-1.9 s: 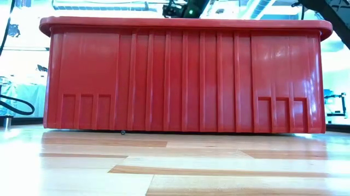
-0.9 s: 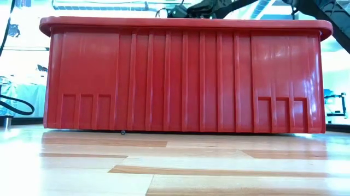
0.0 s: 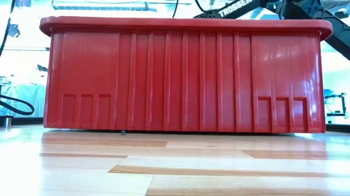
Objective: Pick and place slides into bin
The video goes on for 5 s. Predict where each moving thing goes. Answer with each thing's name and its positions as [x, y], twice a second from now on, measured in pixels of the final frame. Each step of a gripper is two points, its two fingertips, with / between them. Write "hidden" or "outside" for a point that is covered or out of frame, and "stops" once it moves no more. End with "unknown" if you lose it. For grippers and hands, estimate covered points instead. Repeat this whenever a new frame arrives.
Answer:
right gripper: [182, 109]/[173, 110] [178, 110]/[173, 111] [176, 110]/[173, 110] [173, 99]/[171, 100] [168, 71]/[166, 73] [162, 35]/[161, 37] [165, 6]/[164, 8] outside outside outside outside

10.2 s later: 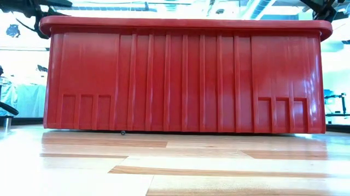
left gripper: [72, 4]/[71, 16] [70, 0]/[72, 3] [78, 0]/[80, 3] outside outside outside outside outside outside [74, 0]/[81, 0] [73, 1]/[80, 8]

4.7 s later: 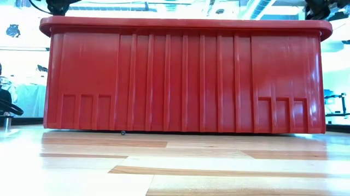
left gripper: [74, 0]/[81, 0] [72, 1]/[79, 13] stops

